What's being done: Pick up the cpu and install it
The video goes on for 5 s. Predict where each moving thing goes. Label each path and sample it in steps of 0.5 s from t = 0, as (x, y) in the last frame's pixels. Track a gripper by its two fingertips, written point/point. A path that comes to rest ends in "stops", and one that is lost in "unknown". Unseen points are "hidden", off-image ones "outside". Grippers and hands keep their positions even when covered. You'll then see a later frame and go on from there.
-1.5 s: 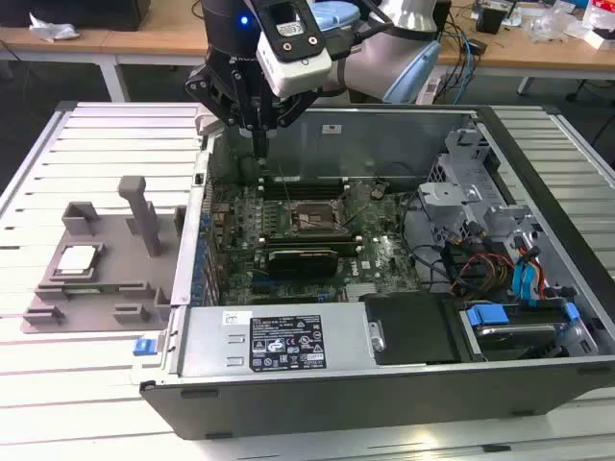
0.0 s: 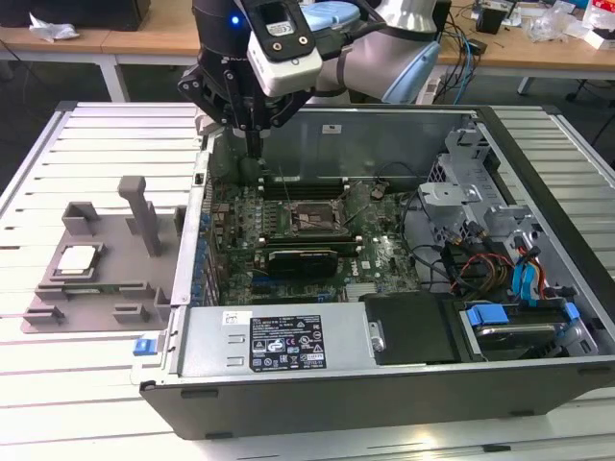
gripper: (257, 157)/(256, 157) (252, 157)/(252, 157) (248, 157)/(247, 157) (243, 157)/(243, 157) (241, 157)/(240, 157) (233, 157)/(232, 157) (228, 157)/(228, 157) (220, 157)/(219, 157) (211, 157)/(210, 157) (197, 157)/(196, 157) (187, 157)/(187, 157)

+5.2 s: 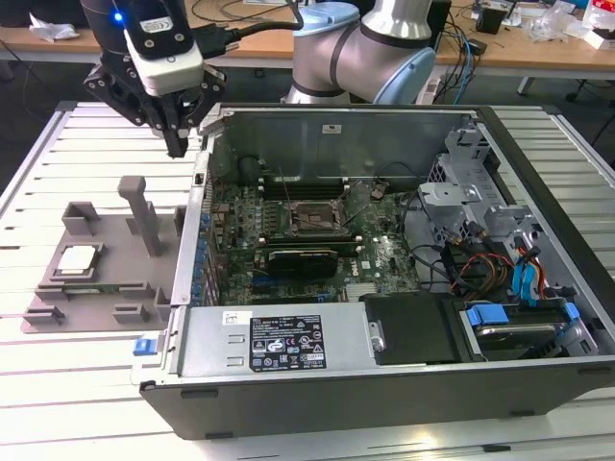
gripper: (182, 157)/(181, 157) (169, 157)/(168, 157) (159, 156)/(158, 156) (147, 156)/(147, 156) (135, 155)/(134, 155) (122, 158)/(121, 158) (111, 162)/(111, 162) (100, 165)/(99, 165) (89, 168)/(88, 168) (81, 171)/(81, 171) (75, 173)/(75, 173)

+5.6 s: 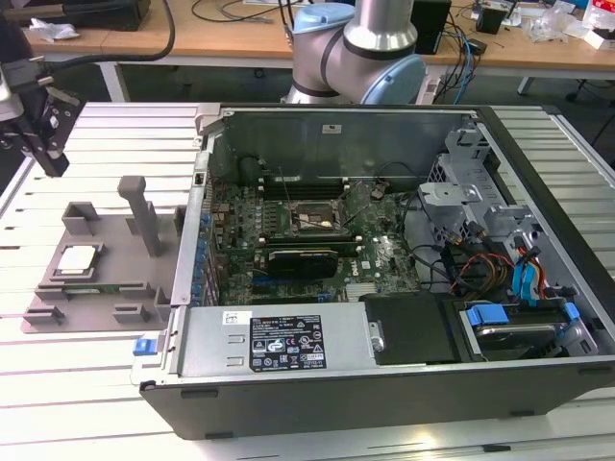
gripper: (65, 176)/(64, 176) (63, 180)/(62, 180) (65, 188)/(65, 188) (68, 196)/(68, 196) (70, 199)/(69, 199) (70, 200)/(69, 200) (70, 200)/(69, 200) (69, 202)/(69, 202) (70, 205)/(69, 205) (69, 209)/(69, 209) (68, 211)/(68, 211)

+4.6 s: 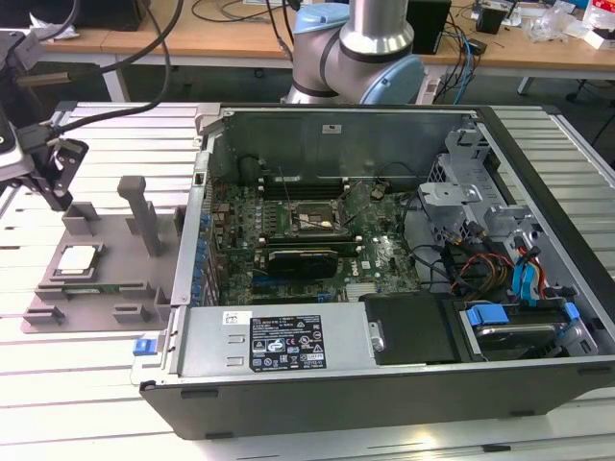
gripper: (69, 209)/(68, 209) (68, 211)/(67, 211) (66, 216)/(65, 216) (64, 219)/(63, 219) (63, 223)/(63, 223) (65, 228)/(64, 228) (65, 232)/(65, 232) (65, 235)/(65, 235) (66, 239)/(66, 239) (69, 243)/(69, 243) (72, 247)/(71, 247)

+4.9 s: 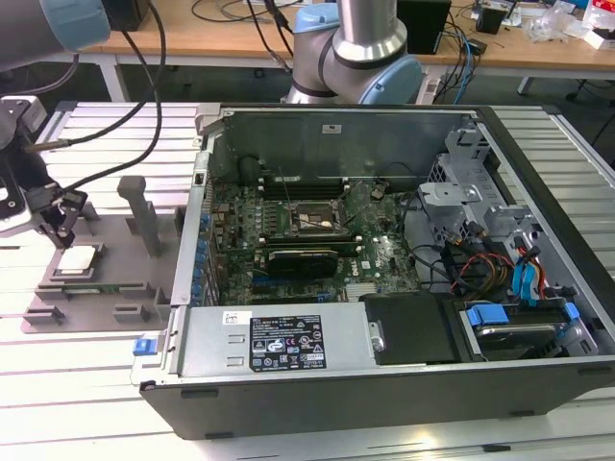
gripper: (71, 246)/(71, 246) (73, 249)/(73, 249) (76, 253)/(76, 253) (76, 254)/(76, 254) (78, 254)/(74, 254) (91, 253)/(61, 253) (93, 253)/(58, 254) (94, 255)/(59, 255) (96, 258)/(61, 259) stops

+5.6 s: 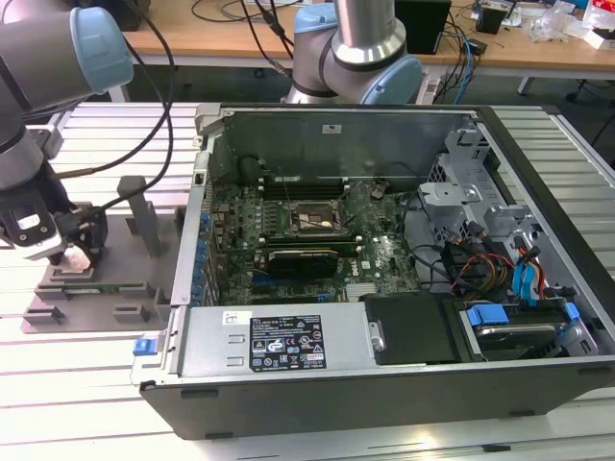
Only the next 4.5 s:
square silver CPU: (77, 258) (75, 256) (73, 254) (71, 252) (68, 248) (62, 240) (56, 232) (51, 225) (45, 216) (41, 211)
gripper: (100, 261)/(65, 262) (101, 262)/(65, 263) (101, 262)/(66, 263) (99, 262)/(67, 264) (91, 250)/(58, 251) (86, 242)/(53, 243) (81, 235)/(47, 236) (77, 228)/(42, 229) (73, 221)/(37, 222) (65, 209)/(28, 210)

